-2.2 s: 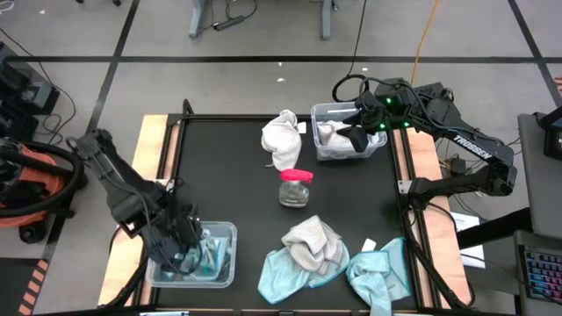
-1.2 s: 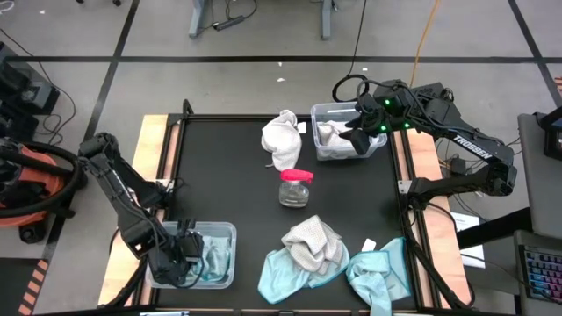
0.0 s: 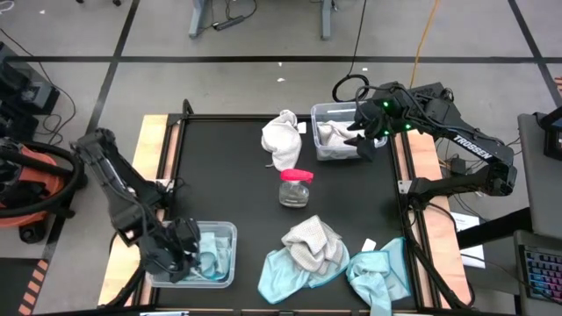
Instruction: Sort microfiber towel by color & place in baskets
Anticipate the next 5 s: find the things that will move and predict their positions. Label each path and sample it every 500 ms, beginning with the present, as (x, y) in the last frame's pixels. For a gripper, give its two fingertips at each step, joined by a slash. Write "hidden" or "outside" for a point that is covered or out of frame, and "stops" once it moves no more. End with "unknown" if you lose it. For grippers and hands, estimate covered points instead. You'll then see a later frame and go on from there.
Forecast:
white waffle towel: (313, 244) (313, 244) (313, 244) (313, 244) (314, 244) (314, 245) (314, 246) (314, 245) (310, 239) (308, 214) (324, 174)
robot's left gripper: (199, 253)/(200, 265) (207, 259)/(208, 266) (208, 262)/(210, 268) (211, 256)/(215, 269) (215, 254)/(219, 267) (221, 251)/(224, 264) (224, 251)/(227, 264) (224, 254)/(227, 266) (225, 252)/(228, 264) (228, 247)/(232, 259) (233, 240)/(237, 252)
robot's right gripper: (344, 142)/(347, 130) (344, 147)/(346, 135) (344, 169)/(342, 157) (340, 203)/(337, 192) (325, 230)/(318, 212) (317, 249)/(308, 231) (314, 250)/(307, 234) (310, 243)/(310, 242) (310, 225)/(310, 225) (323, 196)/(323, 196) (347, 158)/(347, 158)

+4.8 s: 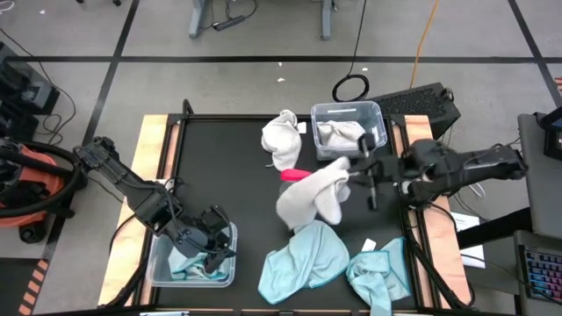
white waffle towel: (313, 193) (339, 145) (343, 133) (347, 121) (348, 119) (347, 123) (346, 127) (346, 130) stops
robot's left gripper: (232, 243)/(235, 255) (236, 237)/(240, 248) (242, 229)/(246, 240) (249, 224)/(253, 235) (249, 224)/(253, 236) stops
robot's right gripper: (338, 176)/(338, 176) (364, 122)/(364, 122) (382, 91)/(382, 91) (369, 91)/(369, 91) (351, 97)/(352, 97) (344, 112)/(344, 112) (343, 127)/(343, 126) (345, 135)/(345, 135) (343, 138)/(345, 134) (345, 135)/(350, 126) (345, 130)/(349, 123)

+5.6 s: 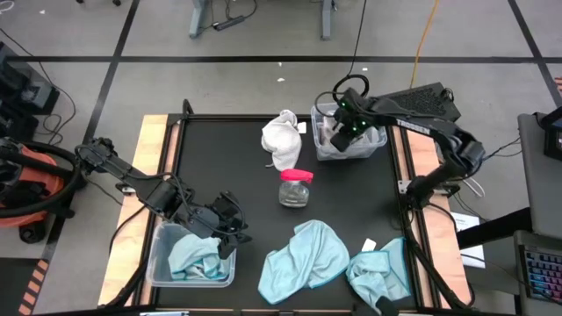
robot's left gripper: (248, 228)/(251, 240) (248, 227)/(251, 240) (248, 228)/(251, 240) (247, 224)/(250, 237) (249, 171)/(257, 181) (255, 140)/(261, 150) (267, 132)/(273, 143) (274, 136)/(282, 147) (277, 141)/(283, 150) (273, 144)/(273, 145) (276, 126)/(276, 126)
robot's right gripper: (340, 135)/(341, 135) (337, 141)/(337, 141) (337, 129)/(338, 129) (316, 125)/(320, 118) (322, 137)/(325, 125) (332, 137)/(334, 125) (332, 142)/(334, 130) (330, 153)/(331, 141) (330, 163)/(330, 151) (330, 169)/(330, 156) (326, 161)/(326, 148)

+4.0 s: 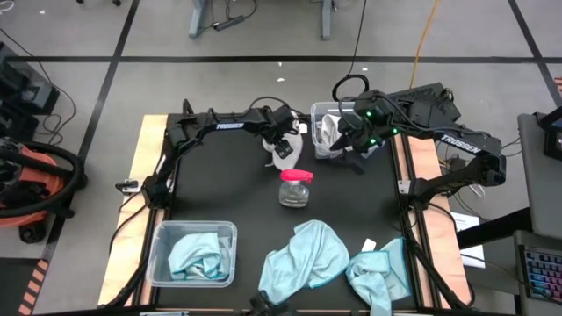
white towel with tag: (284, 141) (283, 136) (283, 133) (286, 133) (290, 134) (291, 135) (289, 138) (289, 130) (291, 117) (293, 103) (304, 99)
robot's left gripper: (277, 141)/(283, 150) (273, 144)/(273, 145) (276, 126)/(276, 126) (280, 119)/(280, 120) (287, 126)/(288, 127) (292, 132)/(292, 133) (292, 138)/(292, 140) (291, 135)/(292, 138) (286, 131)/(289, 148) (286, 133)/(288, 152) (281, 130)/(284, 150)
robot's right gripper: (330, 163)/(330, 151) (330, 169)/(330, 156) (326, 161)/(326, 148) (316, 141)/(319, 126) (308, 135)/(313, 116) (299, 141)/(303, 121) (295, 142)/(298, 124) (296, 130)/(296, 129) (302, 125)/(302, 125) (294, 112)/(294, 111) (324, 76)/(325, 76)

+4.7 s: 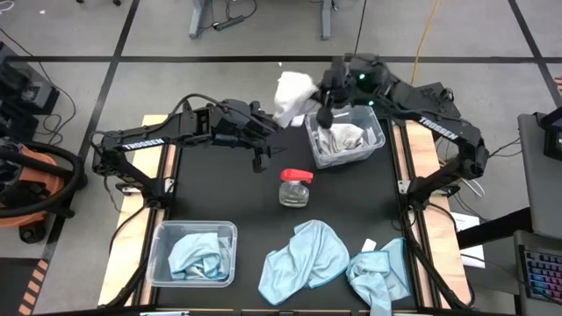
white towel with tag: (293, 97) (311, 101) (330, 104) (345, 107) (346, 108) (343, 120) (340, 129) (339, 132) (339, 134) (342, 133) (348, 129)
robot's left gripper: (283, 130)/(286, 149) (279, 133)/(281, 153) (278, 139)/(279, 160) (278, 144)/(279, 165) stops
robot's right gripper: (303, 92)/(303, 91) (339, 77)/(339, 77) (354, 96)/(354, 95) (356, 99)/(357, 98) (361, 98)/(361, 98) (353, 112)/(354, 112) (344, 122)/(345, 121) (340, 130)/(340, 129) (338, 136)/(338, 136) (339, 137)/(340, 137) (349, 134)/(351, 134)

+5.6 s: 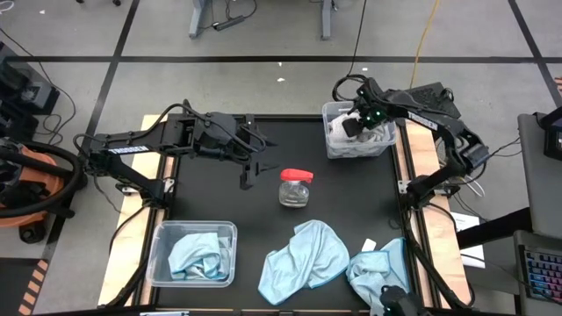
light blue towel: (304, 262) (304, 262) (304, 262) (304, 262) (304, 262) (304, 262) (304, 262) (305, 262) (310, 247) (318, 226) (340, 200)
robot's left gripper: (277, 145)/(278, 166) (279, 154)/(278, 175) (281, 185)/(275, 207) (292, 215)/(285, 236) (298, 234)/(288, 251) (301, 247)/(291, 262) (307, 256)/(297, 270) (305, 260)/(300, 267) (303, 250)/(302, 251) (320, 213)/(320, 214) (340, 193)/(340, 194)
robot's right gripper: (352, 130)/(361, 126) (358, 118)/(368, 114) (361, 121)/(368, 115) (366, 131)/(368, 122) (372, 137)/(373, 126) (375, 138)/(375, 127) (375, 139)/(375, 128) (375, 143)/(375, 132) (375, 145)/(375, 133) (381, 152)/(376, 140) (383, 161)/(375, 148)

